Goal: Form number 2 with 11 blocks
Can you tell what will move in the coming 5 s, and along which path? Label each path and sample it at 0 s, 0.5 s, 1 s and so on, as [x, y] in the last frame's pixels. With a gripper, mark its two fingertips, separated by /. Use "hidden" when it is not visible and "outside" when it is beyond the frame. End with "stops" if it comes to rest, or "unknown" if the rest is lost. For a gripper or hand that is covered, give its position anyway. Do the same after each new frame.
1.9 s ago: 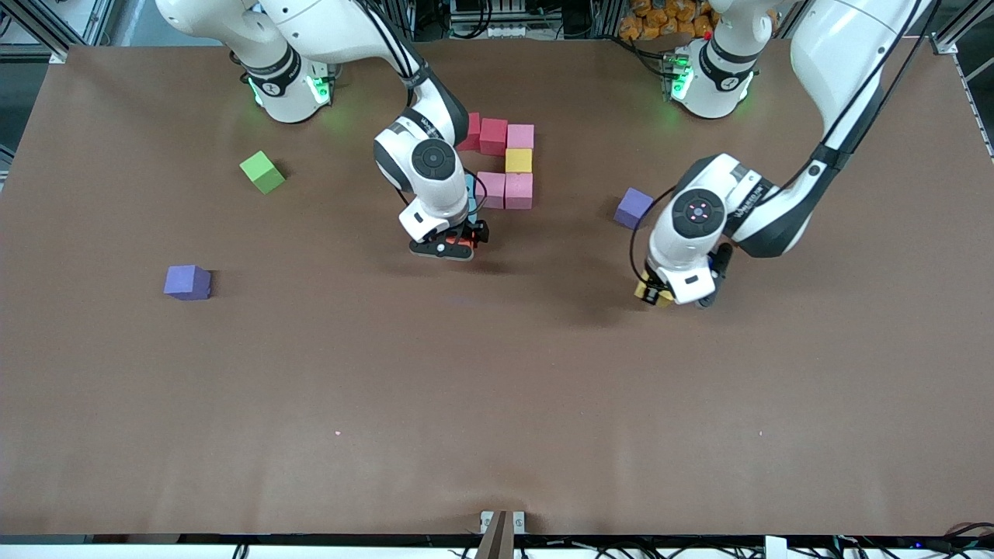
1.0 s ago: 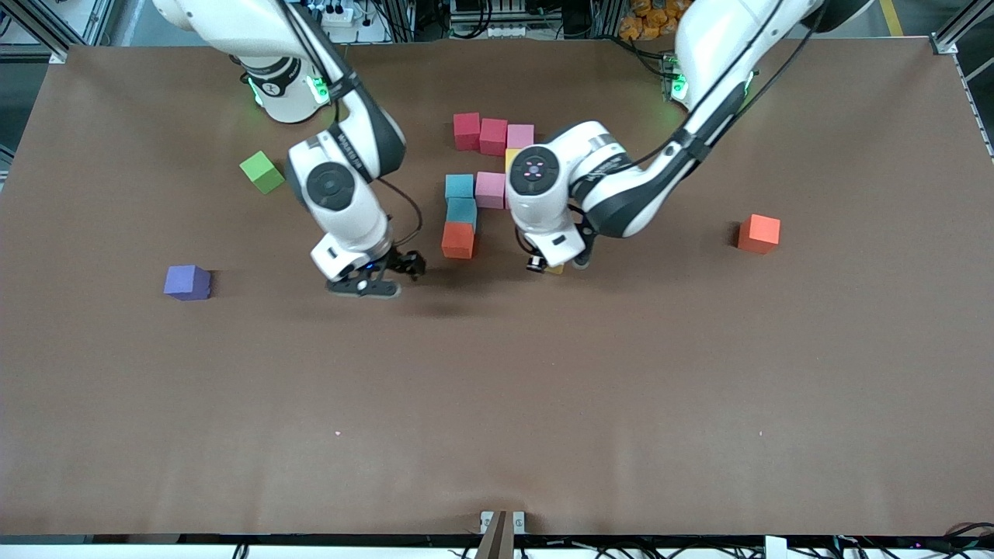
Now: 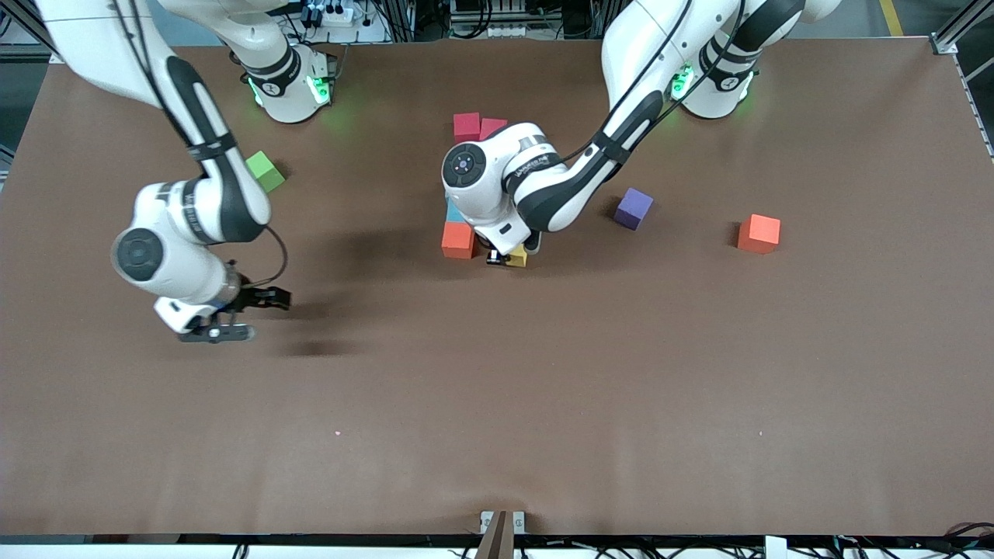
yellow block: [511, 252] [503, 249] [495, 247] [489, 245] stops
purple block: hidden hidden hidden [188, 283] [188, 283] [188, 283] [185, 285] [180, 289] [187, 292] [209, 298] [266, 301]
robot's left gripper: [505, 259]/[508, 236] [499, 257]/[501, 235] [488, 255]/[490, 233] [485, 255]/[486, 233] [482, 255]/[483, 233] [482, 255]/[483, 233] [480, 254]/[481, 233] [481, 254]/[482, 233] [480, 256]/[481, 231] [478, 261]/[479, 224] [475, 259]/[476, 222]
robot's right gripper: [241, 307]/[282, 306] [162, 295]/[204, 297] [113, 286]/[154, 287] [145, 293]/[184, 293] [157, 287]/[195, 286] [167, 282]/[204, 282] [177, 285]/[200, 283] [167, 289]/[191, 284] [174, 294]/[196, 287] [194, 301]/[216, 290] [234, 308]/[254, 294]

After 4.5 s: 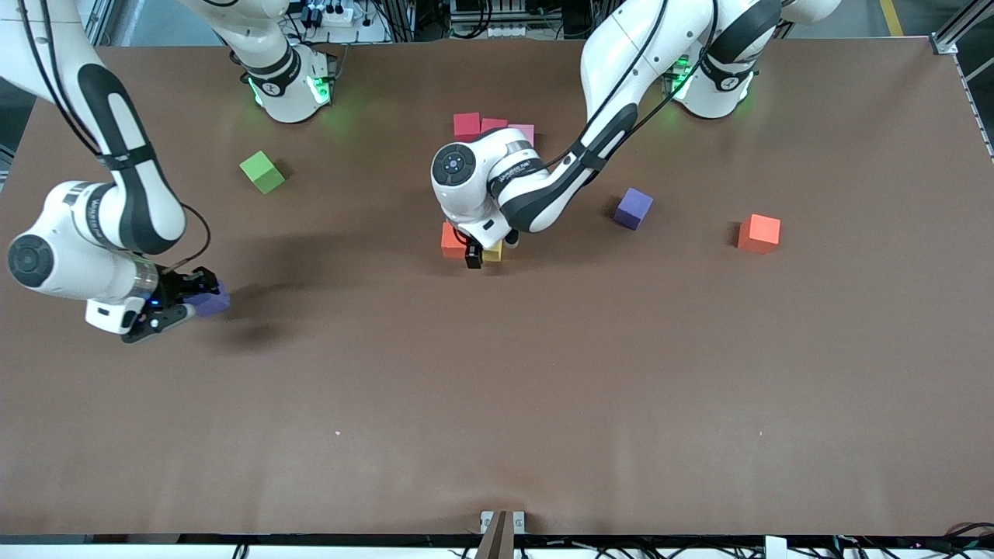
purple block: [207, 298] [264, 301] [321, 303] [380, 303] [446, 273] [512, 242] [537, 232] [529, 240] [521, 245] stops
robot's left gripper: [478, 261]/[480, 224] [474, 259]/[476, 222] [491, 250]/[498, 210] [559, 250]/[577, 209] [643, 237]/[673, 198] [726, 235]/[765, 201] [768, 215]/[820, 187] [813, 228]/[879, 218] [831, 219]/[898, 218] [836, 217]/[903, 216] [851, 203]/[919, 200]
robot's right gripper: [192, 300]/[214, 290] [232, 308]/[253, 294] [285, 312]/[304, 294] [368, 311]/[383, 289] [460, 298]/[469, 274] [527, 247]/[529, 223] [536, 244]/[537, 222] [526, 254]/[527, 232] [521, 257]/[521, 235] [515, 256]/[516, 235] [513, 259]/[514, 237]

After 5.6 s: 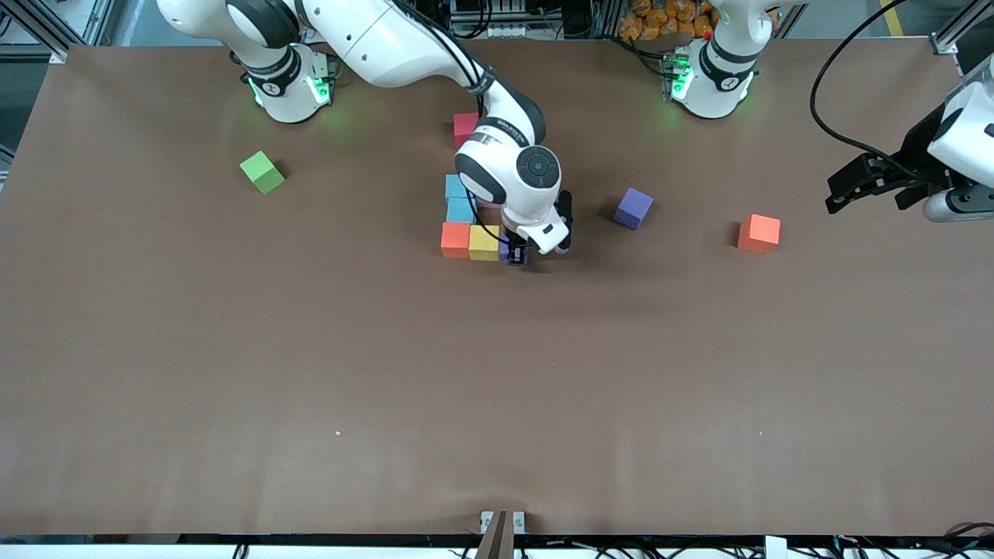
robot's right gripper: [512, 258]/[513, 237] [512, 258]/[513, 236] [516, 263]/[517, 226] [519, 252]/[521, 214] [474, 264]/[493, 224] [292, 303]/[336, 267] [97, 258]/[160, 238] [18, 196]/[87, 187] [30, 195]/[96, 192] [23, 197]/[90, 196] [21, 201]/[89, 199]

